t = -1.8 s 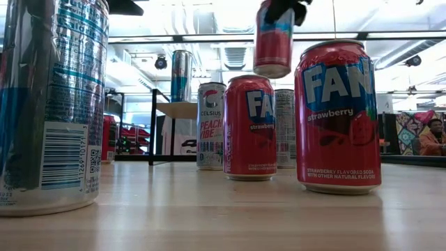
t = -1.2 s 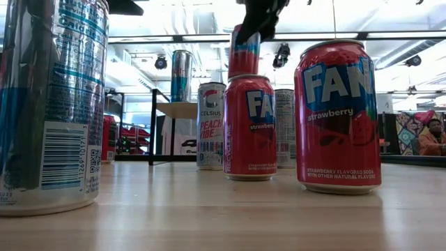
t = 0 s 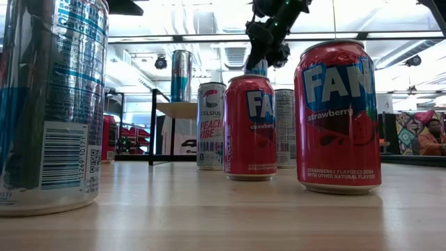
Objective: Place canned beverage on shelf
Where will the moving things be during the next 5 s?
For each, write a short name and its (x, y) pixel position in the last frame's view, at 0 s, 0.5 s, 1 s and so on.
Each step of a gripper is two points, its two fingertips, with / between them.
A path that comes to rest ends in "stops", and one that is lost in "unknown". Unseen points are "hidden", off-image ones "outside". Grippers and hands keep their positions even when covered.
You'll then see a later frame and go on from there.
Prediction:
red Fanta strawberry can: (256, 79) (256, 82) (259, 87) (264, 88) (270, 87) (277, 86) (279, 81) (283, 83) (283, 89) stops
robot's right gripper: (249, 69)/(256, 74) (249, 69)/(256, 74) (251, 77)/(260, 80) (264, 82)/(274, 85) (267, 82)/(277, 85) (270, 77)/(279, 80) (271, 73)/(281, 76) (275, 75)/(286, 78) (273, 82)/(285, 84) (275, 83)/(287, 85) (277, 84)/(289, 86)

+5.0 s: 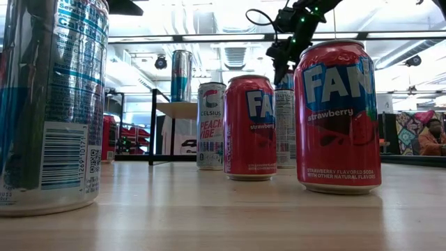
robot's right gripper: (277, 84)/(289, 86) (278, 85)/(289, 87) (277, 86)/(289, 88) (277, 87)/(289, 89) (275, 87)/(289, 89) (276, 87)/(290, 89) (276, 85)/(290, 88) (275, 78)/(290, 82) (279, 51)/(293, 57) (282, 9)/(294, 25) outside/(316, 22)

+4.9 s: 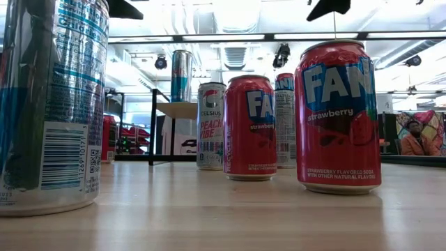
robot's left gripper: (143, 14)/outside (143, 14)/outside (160, 10)/outside (176, 22)/(182, 8) (190, 45)/(199, 39) (194, 48)/(204, 45) (197, 48)/(205, 43) (197, 49)/(206, 43) (194, 52)/(206, 44) (193, 57)/(208, 47) (199, 65)/(217, 53)
robot's right gripper: outside/(309, 20) (345, 21)/(345, 48) (350, 31)/(343, 62) (341, 24)/(329, 59) (331, 28)/(320, 58) (317, 23)/(309, 51) (321, 33)/(314, 60) (310, 29)/(304, 53) (307, 29)/(303, 52) stops

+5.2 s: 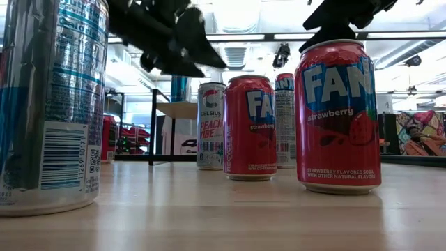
white Celsius Peach Vibe can: (212, 126) (212, 126) (212, 126) (212, 126) (211, 120) (212, 104) (217, 53) (232, 8) (261, 2) (288, 1) (297, 2)
robot's left gripper: (201, 74)/(222, 69) (199, 86)/(223, 87) (200, 94)/(223, 96) (205, 99)/(227, 100) (208, 99)/(224, 100) (207, 78)/(223, 75) (212, 26)/(222, 11) outside outside outside outside
robot's right gripper: (306, 27)/(301, 50) (307, 28)/(301, 50) (307, 28)/(301, 50) (307, 28)/(301, 50) (307, 28)/(301, 50) (307, 28)/(301, 50) (299, 9)/(293, 37) outside outside outside outside

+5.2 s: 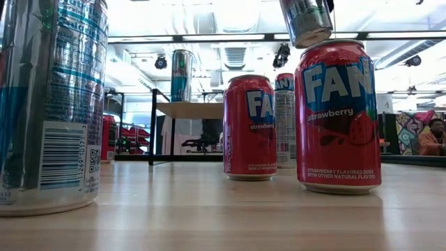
white Celsius Peach Vibe can: (301, 2) (300, 10) (286, 20) (262, 32) (249, 50) (248, 62) (245, 65) (246, 69) (248, 75) stops
robot's right gripper: outside outside/(282, 5) outside/(276, 15) (239, 23)/(247, 33) (239, 48)/(251, 55) (238, 58)/(250, 63) (231, 59)/(244, 63) (239, 64)/(253, 67) (238, 72)/(253, 75) (235, 72)/(255, 75) (238, 62)/(259, 66)

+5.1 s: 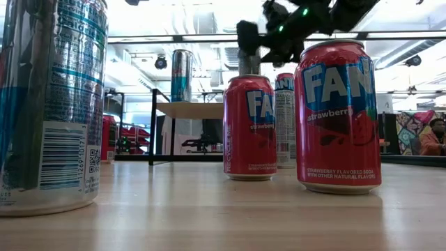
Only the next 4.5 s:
robot's right gripper: (240, 55)/(260, 60) (256, 9)/(270, 23) (262, 11)/(265, 14) (250, 33)/(250, 33) (244, 46)/(244, 46) (242, 45)/(242, 45) (245, 44)/(245, 44) (245, 46)/(245, 46) (241, 47)/(241, 47) (241, 47)/(241, 47)

